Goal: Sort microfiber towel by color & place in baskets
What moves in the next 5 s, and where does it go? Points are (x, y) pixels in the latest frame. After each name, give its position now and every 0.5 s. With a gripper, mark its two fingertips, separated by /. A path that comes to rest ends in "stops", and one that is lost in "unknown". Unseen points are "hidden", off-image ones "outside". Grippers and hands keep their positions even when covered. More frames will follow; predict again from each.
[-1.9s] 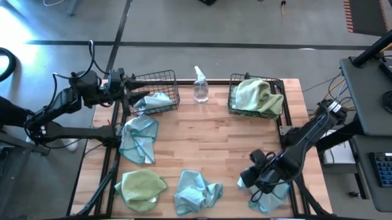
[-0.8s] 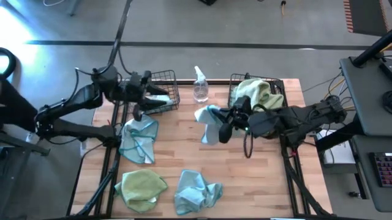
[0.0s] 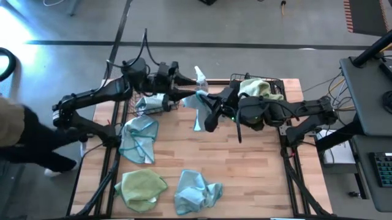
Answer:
light blue microfiber towel: (203, 109) (207, 110) (206, 108) (205, 109) (205, 107) (205, 107) (203, 106) (199, 101) (185, 88) (159, 76) (144, 72)
robot's left gripper: (196, 84)/(195, 92) (201, 86)/(199, 94) (201, 86)/(199, 94) (200, 89)/(199, 94) (200, 91)/(200, 92) (200, 92)/(200, 92) (200, 91)/(200, 92) (199, 90)/(199, 90) (181, 73)/(181, 73) (150, 61)/(150, 61) (128, 57)/(129, 57)
robot's right gripper: (201, 95)/(201, 95) (203, 89)/(203, 89) (200, 91)/(200, 91) (199, 89)/(199, 89) (199, 89)/(199, 89) (199, 91)/(200, 89) (199, 97)/(203, 91) (211, 97)/(215, 91) (221, 97)/(224, 91) stops

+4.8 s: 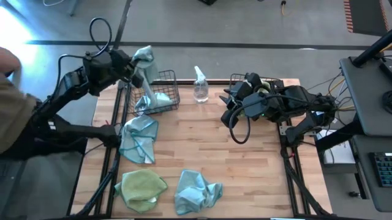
light blue microfiber towel: (146, 72) (141, 72) (148, 91) (152, 95) stops
robot's left gripper: (139, 58)/(139, 59) (129, 58)/(129, 58) (130, 60)/(135, 63) (140, 70)/(145, 75) (142, 102)/(144, 107) (137, 118)/(139, 123) (136, 129)/(138, 133) (138, 134)/(141, 138) (141, 131)/(143, 135) (143, 140)/(145, 144) (139, 143)/(142, 147)
robot's right gripper: (220, 97)/(224, 92) (220, 97)/(224, 92) (220, 98)/(223, 93) (220, 99)/(222, 94) (220, 103)/(222, 100) (219, 105)/(221, 101) (218, 109)/(221, 106) (219, 113)/(221, 110) (219, 116)/(221, 113) (219, 119)/(222, 117) (219, 119)/(222, 117)

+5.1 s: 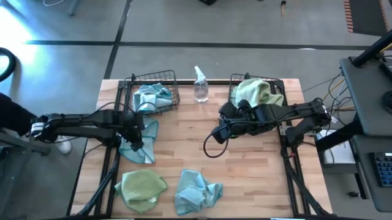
light blue microfiber towel: (139, 139) (139, 139) (139, 139) (139, 139) (140, 138) (142, 138) (163, 130) (169, 106) (177, 92) (172, 75) (153, 62)
robot's left gripper: (138, 144)/(141, 147) (140, 137)/(143, 140) (137, 139)/(141, 142) (136, 140)/(140, 143) (140, 139)/(141, 140) (142, 140)/(142, 141) (159, 128)/(159, 128) (164, 108)/(164, 108) (170, 91)/(170, 91) (162, 74)/(162, 75) (142, 58)/(143, 58)

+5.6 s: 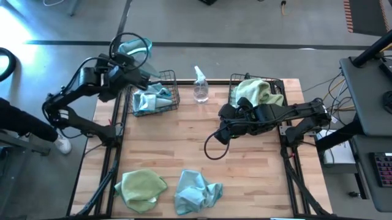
light blue microfiber towel: (138, 59) (140, 67) (144, 80) (150, 96) (152, 103) stops
robot's left gripper: (132, 61)/(132, 61) (132, 69)/(132, 69) (132, 70)/(135, 71) (131, 70)/(138, 73) (149, 90)/(153, 94) (164, 103)/(165, 109) (163, 123)/(161, 129) (170, 129)/(168, 134) (181, 145)/(180, 149) (186, 158)/(184, 163) (191, 171)/(190, 177)
robot's right gripper: (221, 119)/(223, 116) (221, 119)/(223, 116) (221, 119)/(223, 116) (221, 119)/(223, 116) (221, 119)/(223, 116) (221, 119)/(223, 116) (221, 119)/(223, 116) (221, 119)/(223, 117) (223, 123)/(225, 120) (229, 122)/(231, 119) (235, 120)/(237, 118)

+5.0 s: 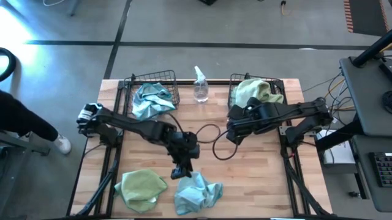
light blue microfiber towel: (197, 193) (197, 193) (197, 193) (197, 193) (197, 193) (197, 194) (197, 193) (196, 182) (194, 150) (181, 114) (160, 81)
robot's left gripper: (191, 171)/(190, 177) (192, 179)/(191, 184) (193, 185)/(192, 191) (197, 192)/(196, 197) (195, 192)/(195, 197) (196, 191)/(196, 195) (196, 191)/(196, 192) (200, 177)/(200, 177) (195, 140)/(195, 140) (181, 97)/(181, 97) (156, 65)/(156, 65)

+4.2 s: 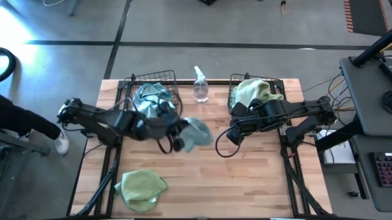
light blue microfiber towel: (194, 134) (173, 101) (152, 73) (147, 71) (153, 81) (156, 88) stops
robot's left gripper: (190, 122)/(191, 122) (172, 83)/(172, 84) (146, 57)/(146, 57) (139, 54)/(140, 55) (138, 54)/(142, 56) (144, 65)/(148, 68) (149, 90)/(151, 94) (156, 133)/(157, 138) (153, 172)/(154, 177) (136, 167)/(138, 172) (131, 175)/(134, 180)

